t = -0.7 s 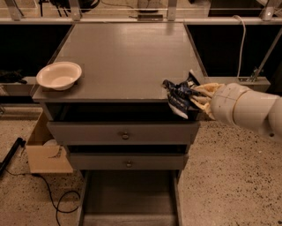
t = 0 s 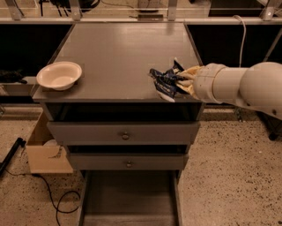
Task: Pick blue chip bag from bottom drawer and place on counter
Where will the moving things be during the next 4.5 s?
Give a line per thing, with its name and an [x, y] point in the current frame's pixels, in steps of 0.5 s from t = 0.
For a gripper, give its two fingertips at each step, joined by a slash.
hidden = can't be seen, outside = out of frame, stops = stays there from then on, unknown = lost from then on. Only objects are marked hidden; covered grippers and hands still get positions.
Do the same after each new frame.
blue chip bag: [169, 81] [158, 72] [148, 63] [140, 60] [140, 69] [139, 77] [138, 77] [137, 72] [137, 68] [137, 68]
robot gripper: [177, 75]/[176, 83] [166, 65]/[166, 74] [156, 55]/[155, 64] [148, 52]/[147, 60] [147, 61]/[146, 69] [146, 70]/[145, 78] [145, 70]/[145, 78] [145, 65]/[144, 73] [144, 60]/[143, 69] [144, 60]/[143, 69]

